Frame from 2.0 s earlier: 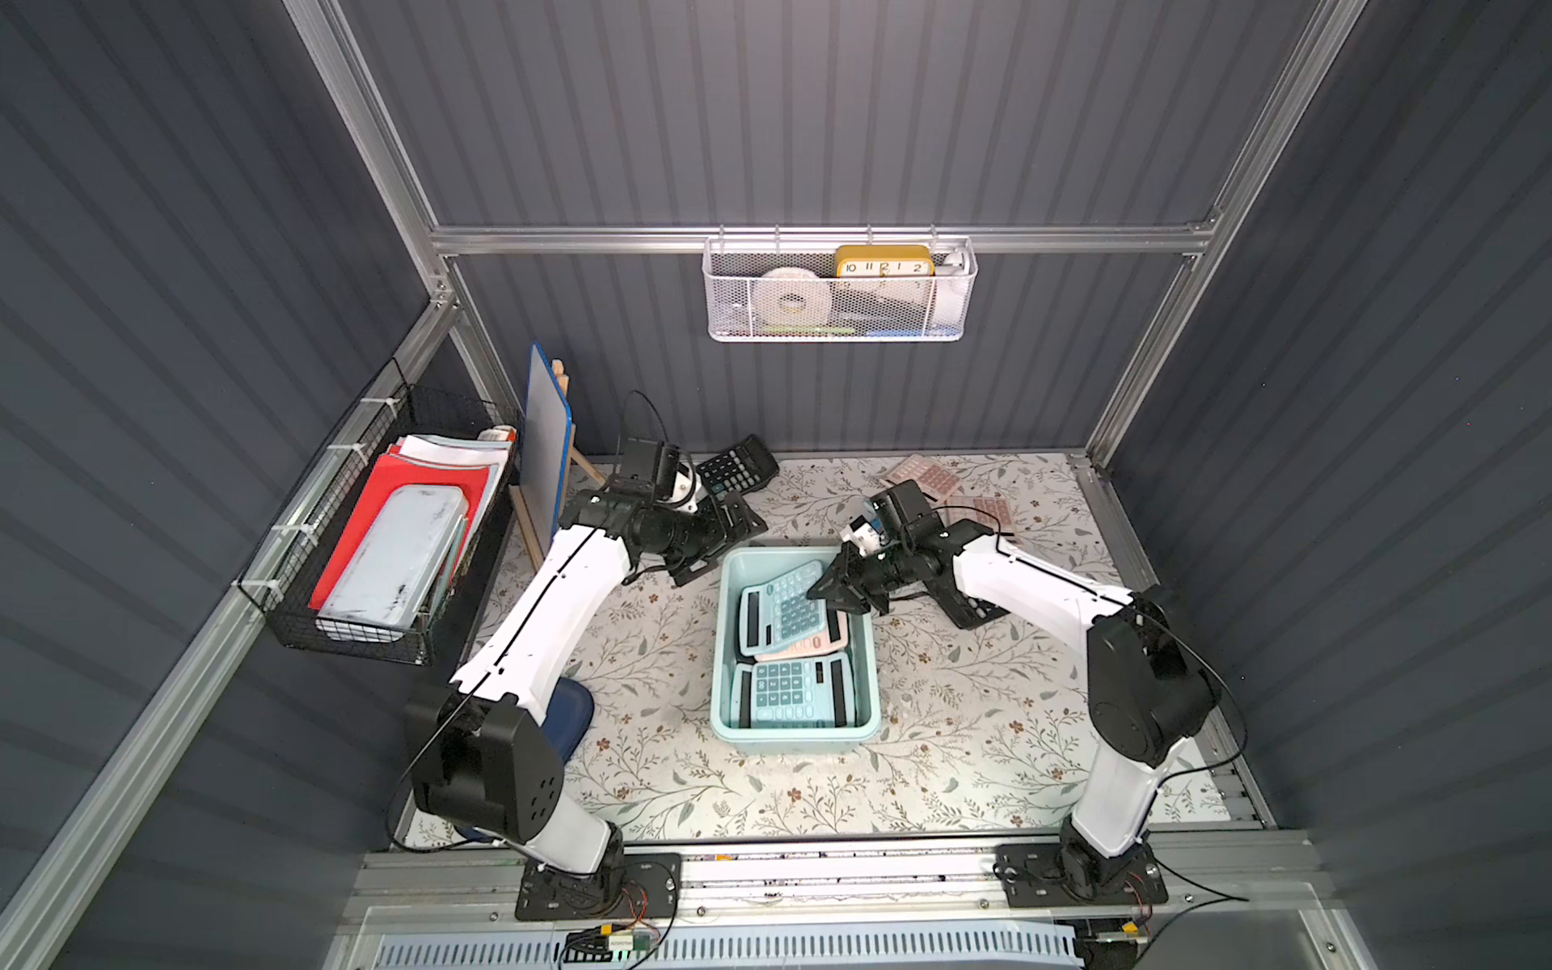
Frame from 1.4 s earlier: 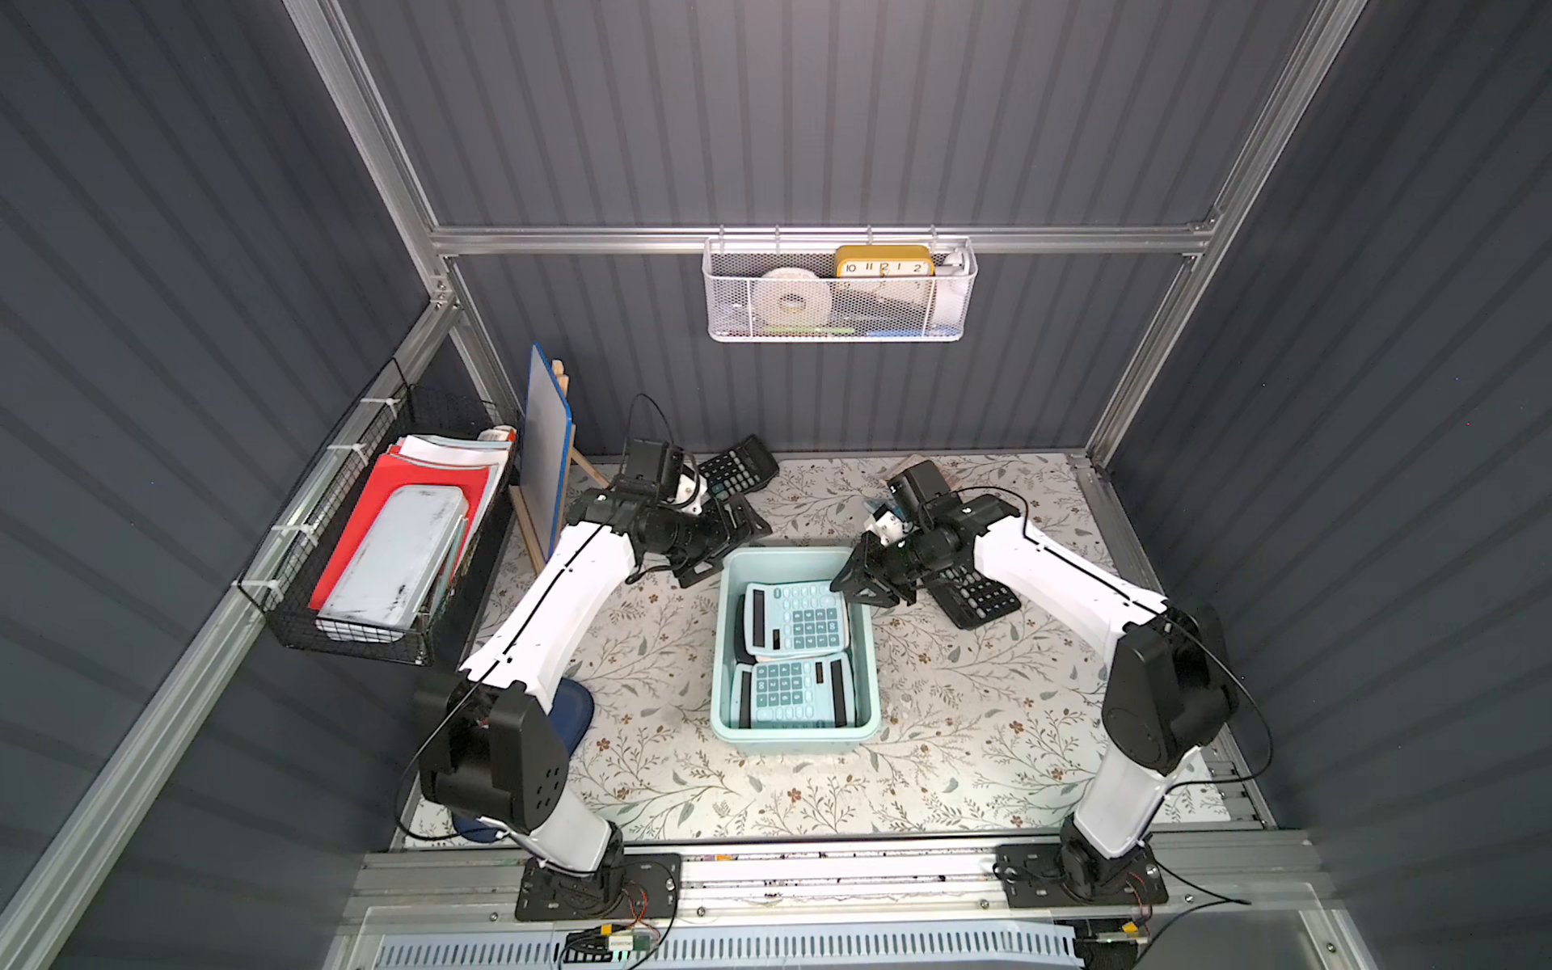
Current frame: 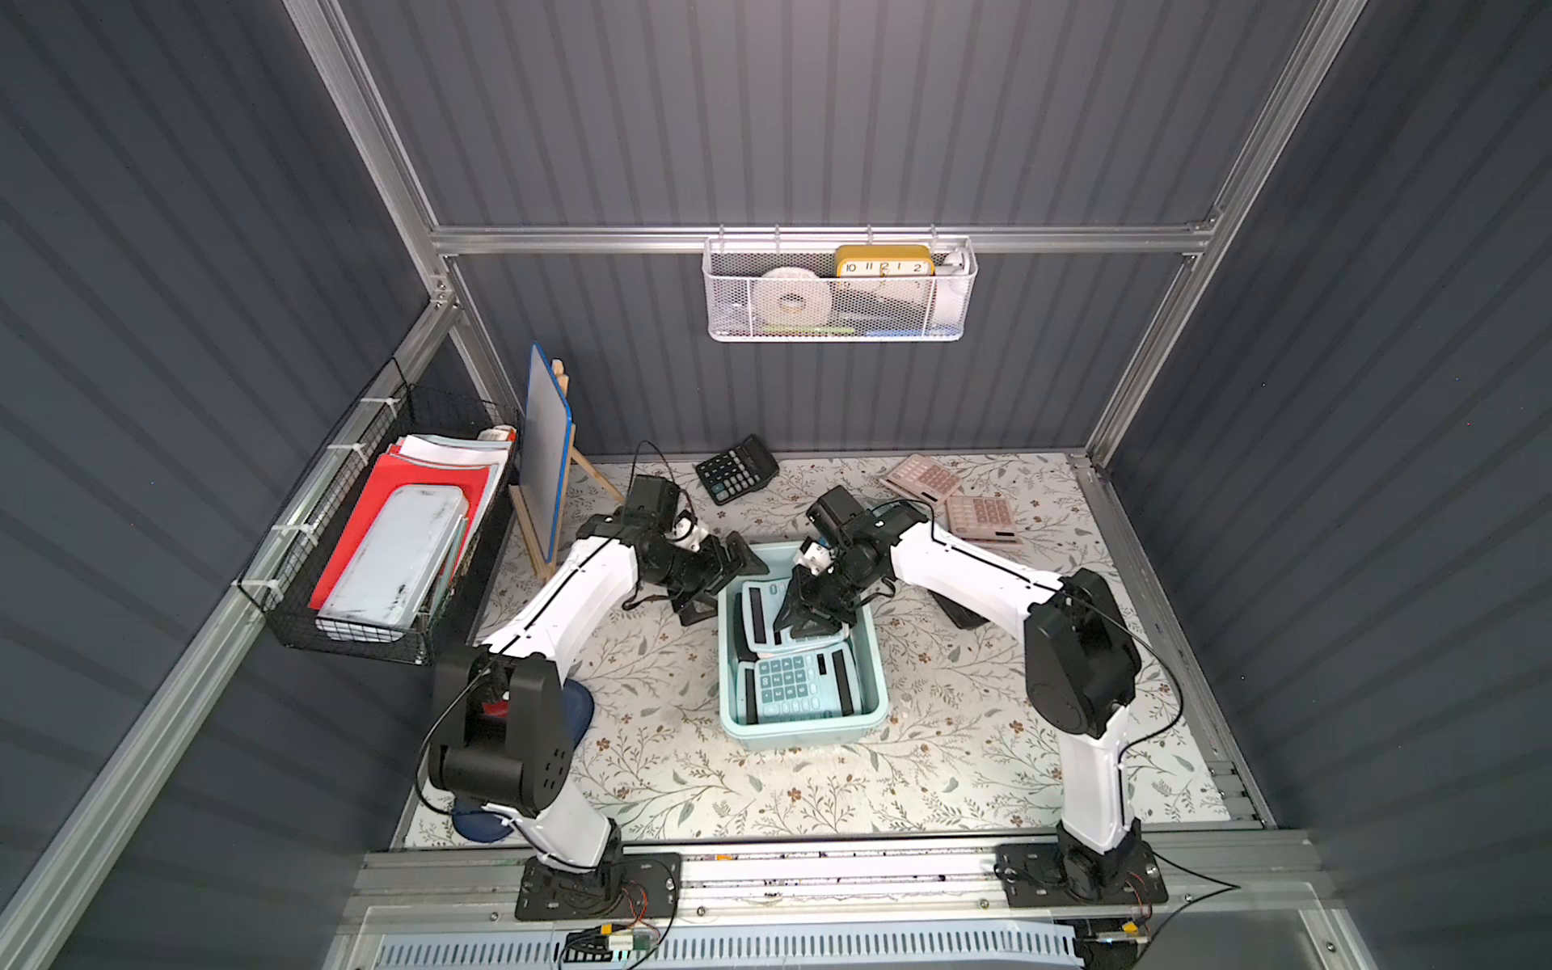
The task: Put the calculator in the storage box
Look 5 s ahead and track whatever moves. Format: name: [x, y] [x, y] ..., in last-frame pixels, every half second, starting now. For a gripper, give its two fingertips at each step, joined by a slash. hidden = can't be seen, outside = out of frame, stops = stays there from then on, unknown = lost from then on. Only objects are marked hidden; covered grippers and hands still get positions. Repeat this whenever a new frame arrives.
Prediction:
left gripper: [720, 614]/[769, 570] [720, 612]/[769, 568] [720, 605]/[768, 564] [718, 594]/[766, 552] [718, 600]/[763, 554] [718, 582]/[759, 536] [720, 519]/[742, 478] [732, 492]/[767, 453] [740, 495]/[774, 456] [751, 492]/[785, 449] [793, 502]/[822, 461]
right gripper: [776, 626]/[803, 635] [794, 597]/[821, 607] [786, 599]/[813, 609] [773, 600]/[802, 612] [747, 606]/[776, 616] [737, 606]/[766, 618] [851, 521]/[875, 546] [942, 542]/[971, 571] [968, 582]/[992, 616] [924, 577]/[951, 611] [883, 570]/[909, 599]

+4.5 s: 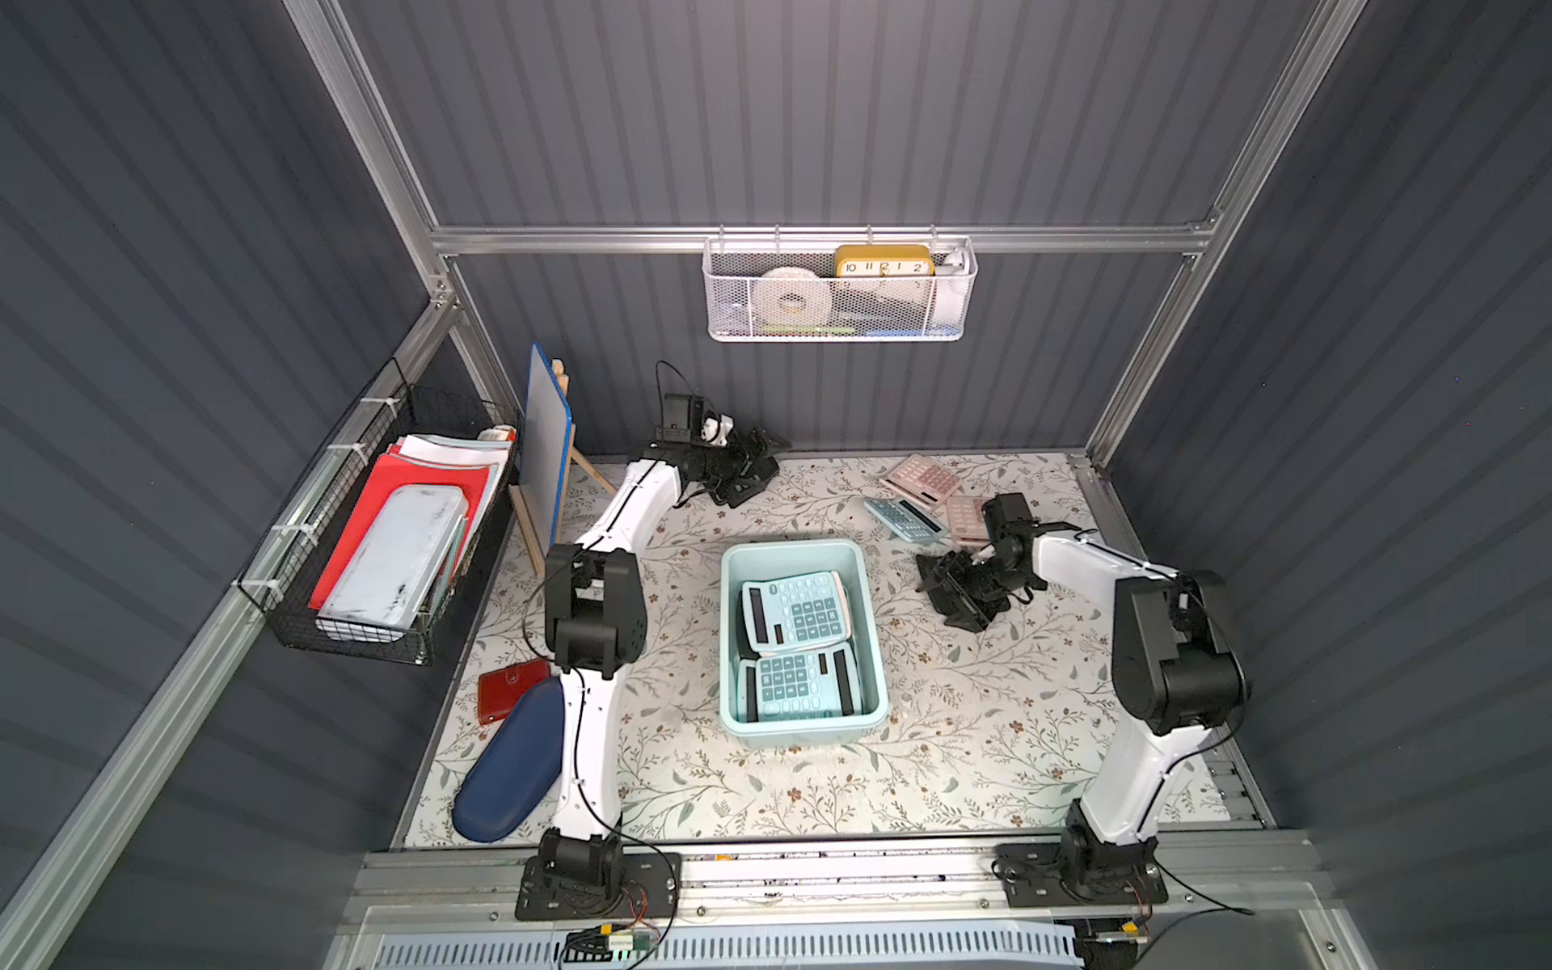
black calculator: [963, 589] [957, 579] [953, 577] [950, 576] [940, 571] [936, 568] [934, 566] [936, 539] [929, 527] [907, 556] [896, 573]
left gripper: [752, 492]/[786, 449] [796, 503]/[825, 462] [848, 521]/[877, 486] [888, 548]/[914, 517] [889, 554]/[912, 529] [883, 559]/[903, 539] [884, 557]/[900, 539] [888, 531]/[900, 517] [881, 517]/[891, 505] [859, 544]/[871, 530] [843, 561]/[862, 540]
right gripper: [922, 577]/[948, 611] [889, 569]/[915, 598] [967, 557]/[984, 593] [987, 559]/[1002, 595] [971, 557]/[983, 589] [966, 562]/[976, 589] [963, 561]/[975, 588] [968, 541]/[980, 573] [966, 527]/[978, 561] [944, 531]/[958, 562] [928, 548]/[945, 573]

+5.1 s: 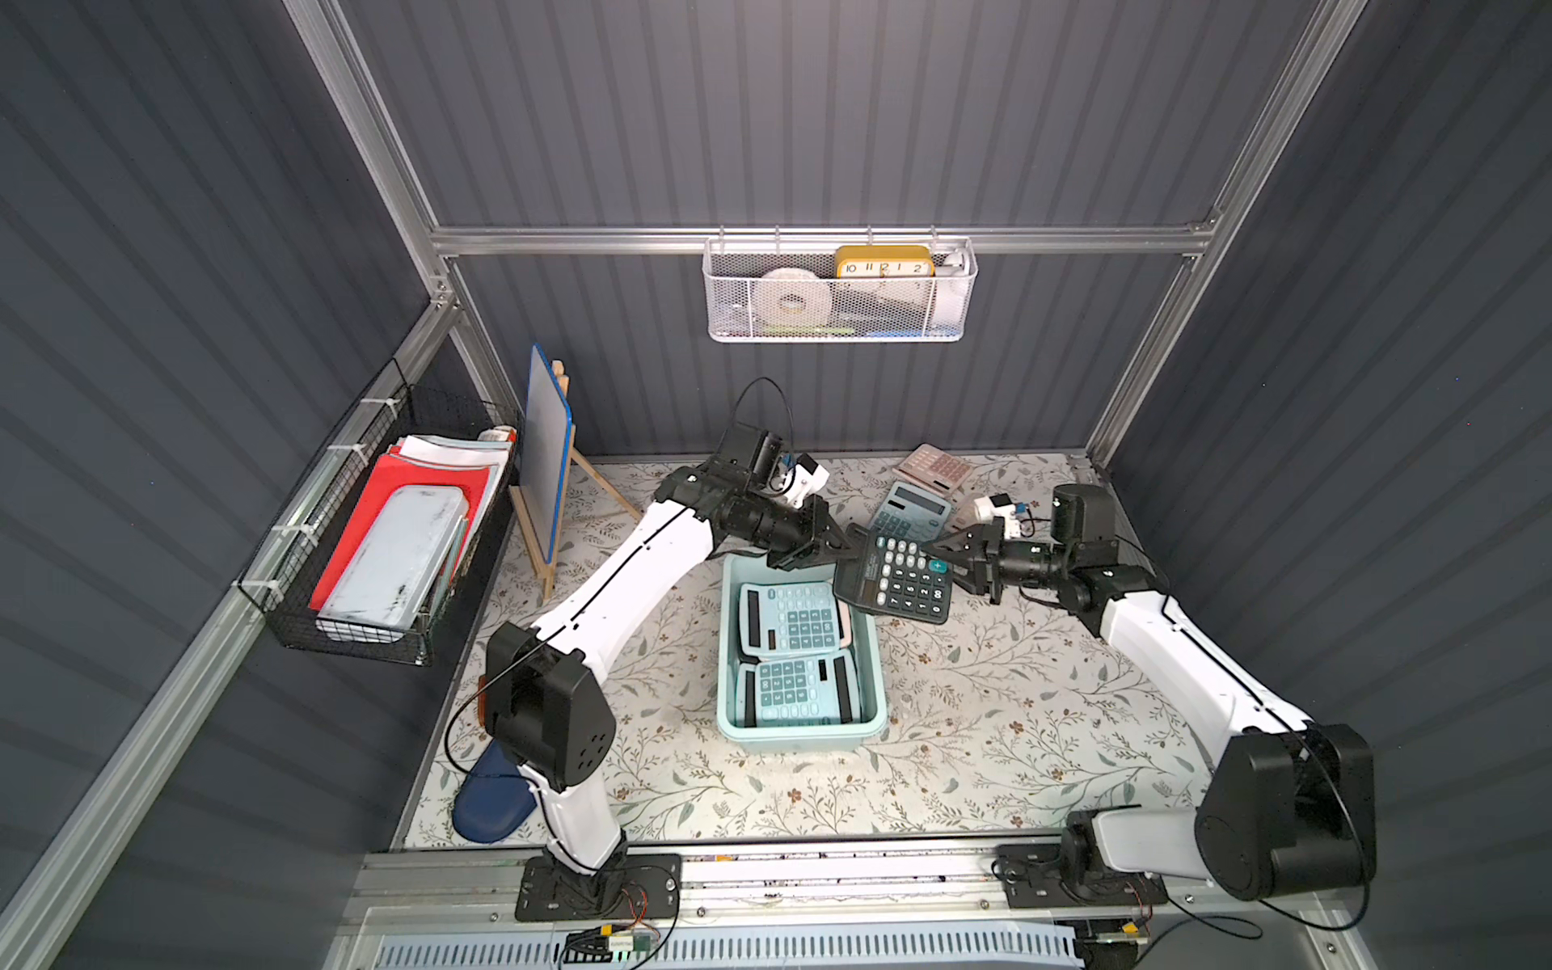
black calculator: [895, 575] [888, 597] [878, 628] [838, 652] [812, 668] [796, 677] [784, 682] stops
left gripper: [841, 563]/[861, 541] [832, 563]/[873, 531] [769, 529]/[805, 502] [746, 558]/[790, 526] [737, 570]/[783, 536] [737, 570]/[783, 536] [738, 569]/[784, 536] [739, 566]/[785, 534] [735, 570]/[781, 537] [729, 582]/[776, 546] [724, 598]/[772, 560]
right gripper: [926, 550]/[943, 575] [926, 565]/[943, 589] [912, 592]/[931, 614] [868, 609]/[884, 629] [838, 622]/[854, 640] [817, 631]/[833, 648] [803, 636]/[821, 652] [807, 637]/[826, 652] [816, 646]/[838, 657] [808, 659]/[833, 669] [789, 674]/[814, 685]

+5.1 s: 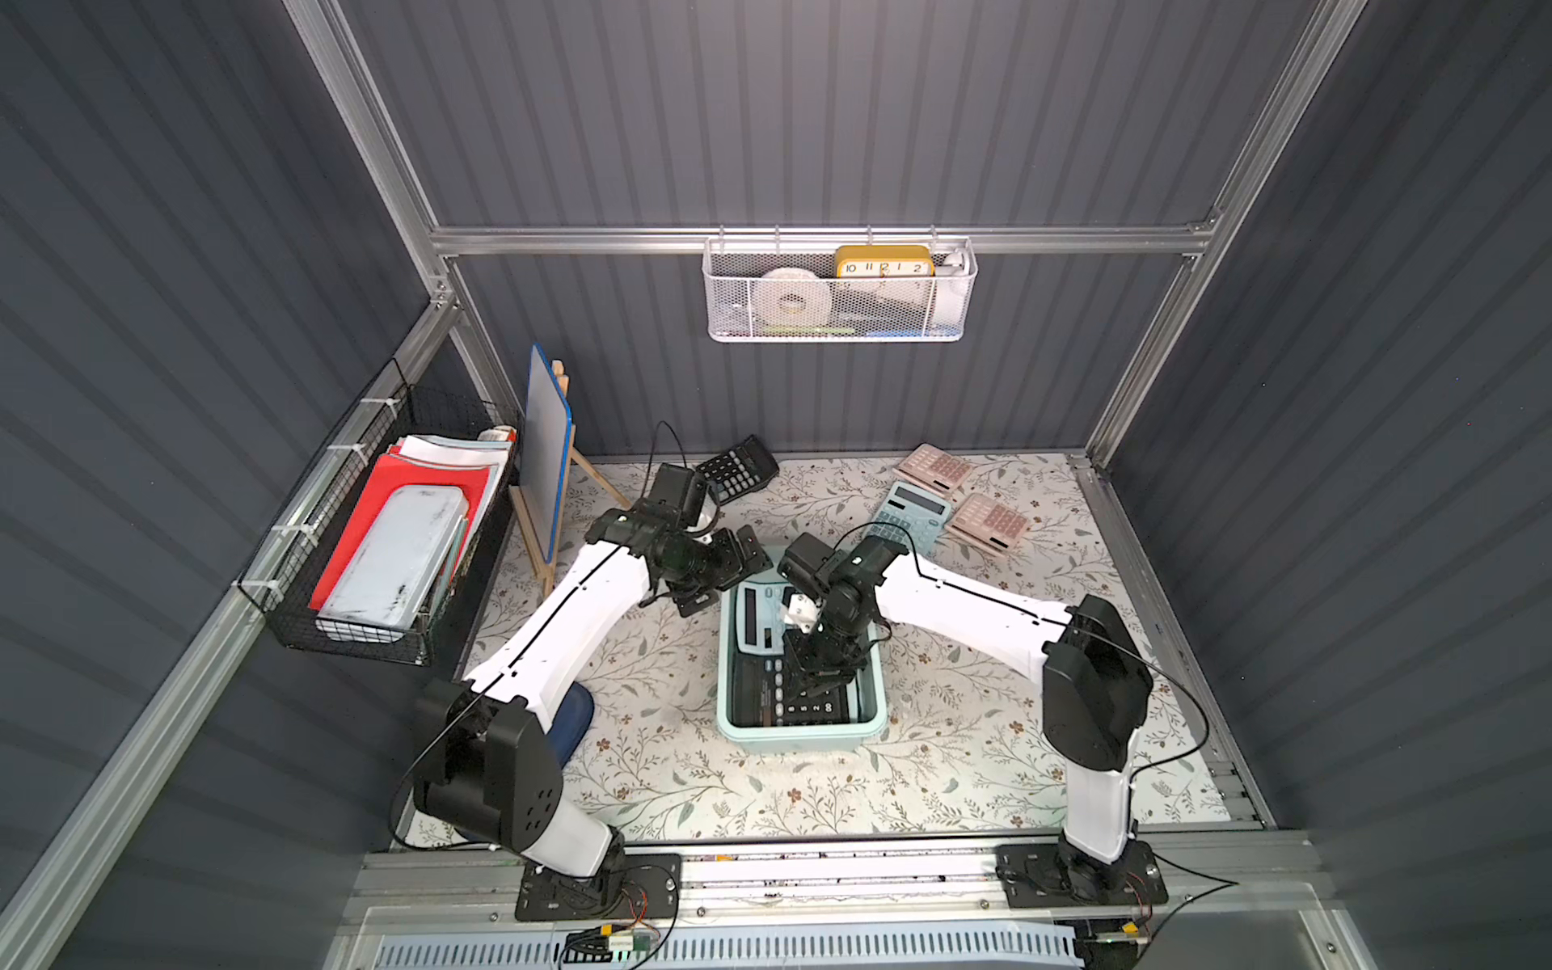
pink calculator: [987, 521] [987, 521] hidden hidden [985, 521] [983, 520] [985, 525] [991, 528] [988, 526] [956, 532] [908, 540]
left gripper: [723, 601]/[771, 563] [735, 563]/[781, 526] [752, 533]/[800, 502] [740, 525]/[783, 492] [727, 517]/[766, 482] [721, 517]/[758, 479] [718, 520]/[755, 481] [717, 519]/[756, 481] [729, 514]/[766, 475] [749, 512]/[782, 473] [767, 519]/[796, 480]
right gripper: [786, 677]/[810, 689] [815, 618]/[841, 628] [900, 555]/[926, 580] [928, 539]/[942, 575] [956, 523]/[957, 569] [970, 525]/[964, 563] [980, 541]/[974, 567] [988, 550]/[987, 574] [985, 554]/[992, 576] [961, 564]/[974, 583] [920, 567]/[934, 587]

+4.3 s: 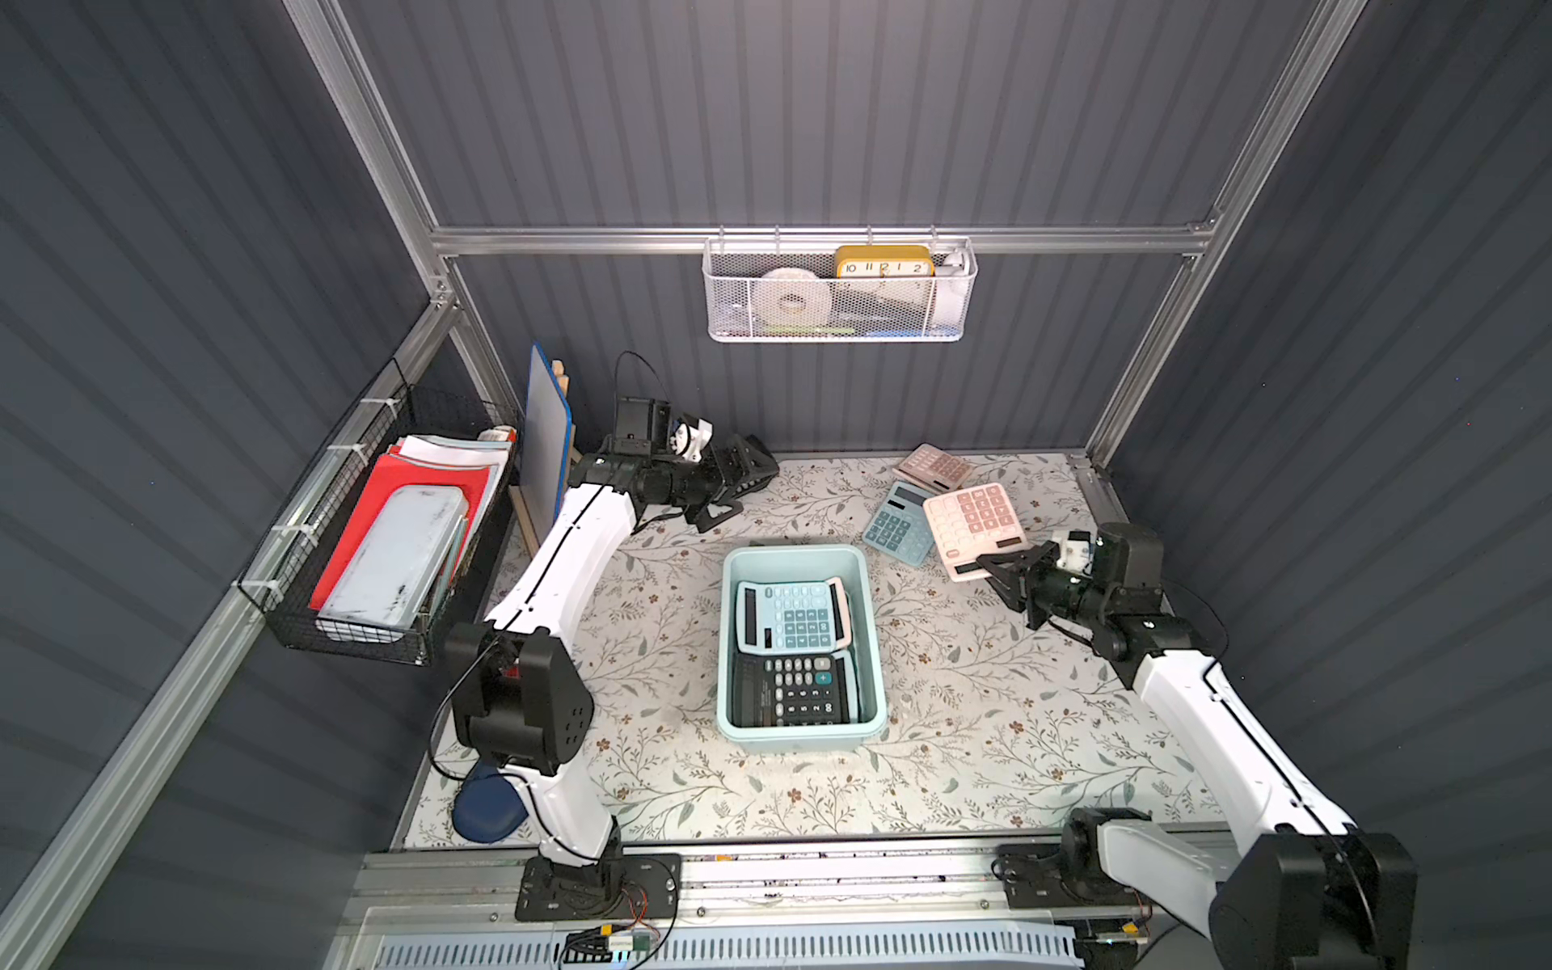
pink calculator: [975, 529] [927, 537] [879, 545] [832, 553] [826, 550] [822, 543] [822, 530] [820, 516] [820, 532] [816, 565] [800, 591]
left gripper: [742, 509]/[776, 470] [760, 517]/[791, 477] [778, 524]/[805, 483] [795, 531]/[820, 490] [794, 527]/[815, 500] [792, 520]/[811, 505] [791, 512]/[808, 501] [785, 499]/[801, 489] [762, 509]/[795, 475] [720, 524]/[765, 479] [703, 537]/[746, 489]
right gripper: [977, 563]/[989, 582] [936, 566]/[950, 585] [895, 569]/[910, 588] [854, 572]/[871, 592] [847, 569]/[868, 589] [843, 564]/[864, 584] [840, 554]/[860, 577] [841, 542]/[858, 563] [845, 557]/[864, 574] [846, 585]/[866, 598] [832, 606]/[853, 616]

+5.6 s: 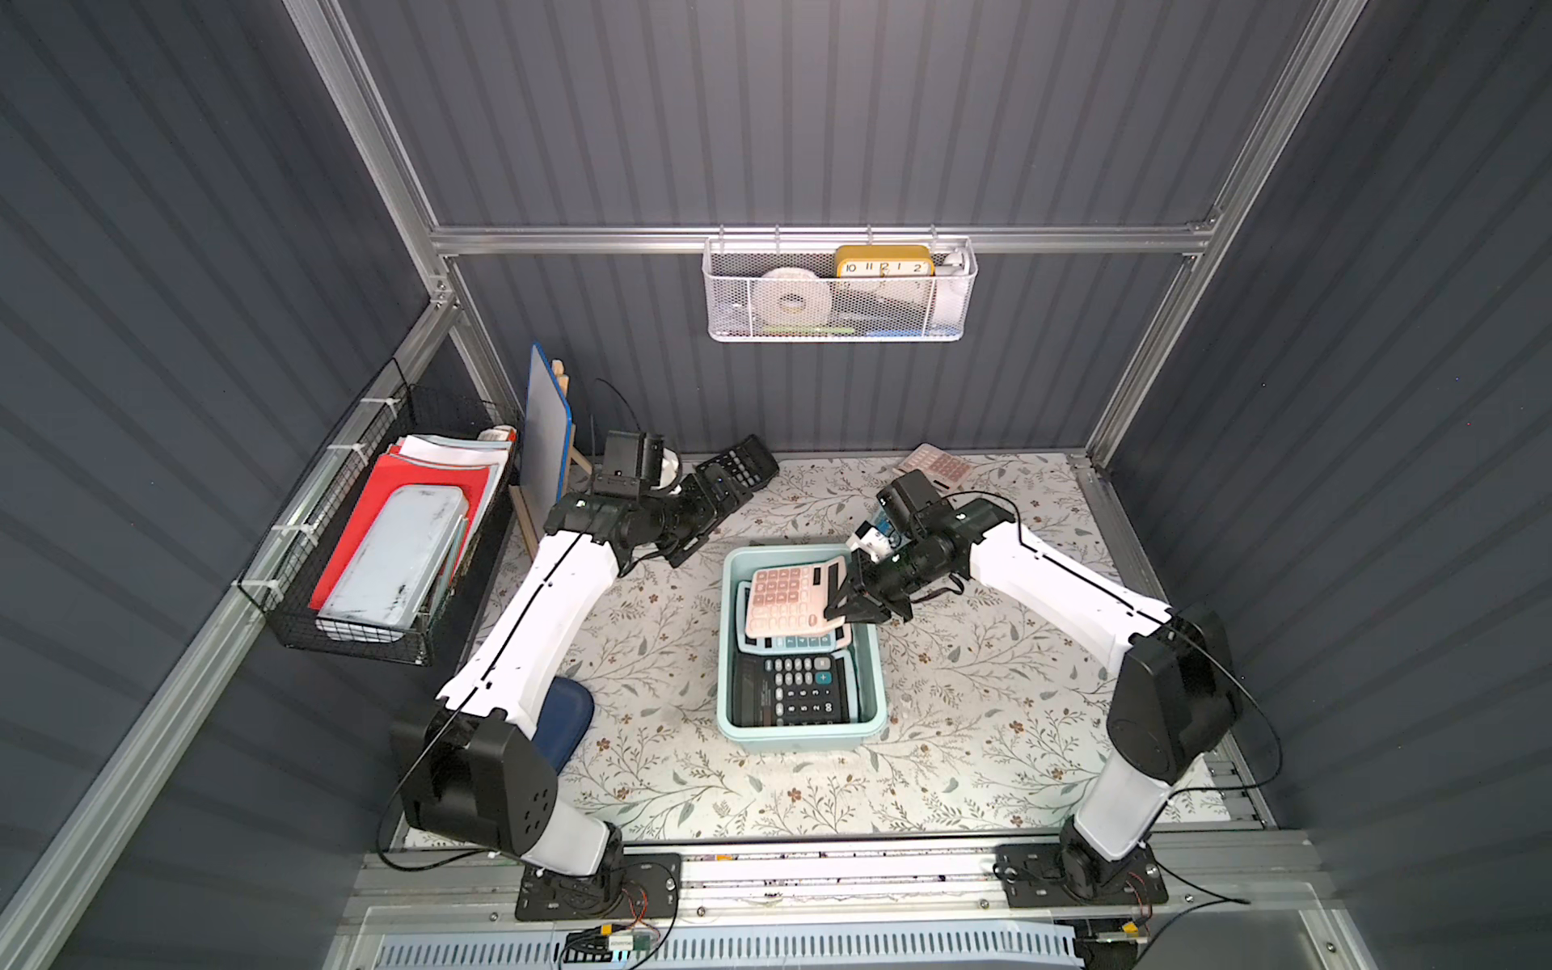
left gripper: [708, 541]/[752, 495] [708, 543]/[752, 495] [713, 546]/[757, 500] [720, 541]/[766, 500] [740, 526]/[780, 489] [743, 533]/[779, 494] stops
right gripper: [824, 611]/[846, 621] [824, 604]/[846, 616] [839, 587]/[863, 601] [875, 538]/[909, 567] [926, 509]/[951, 548] [934, 490]/[953, 529] [937, 493]/[953, 529] [934, 493]/[948, 527] [914, 509]/[931, 538] [914, 524]/[938, 551] [922, 517]/[946, 543]

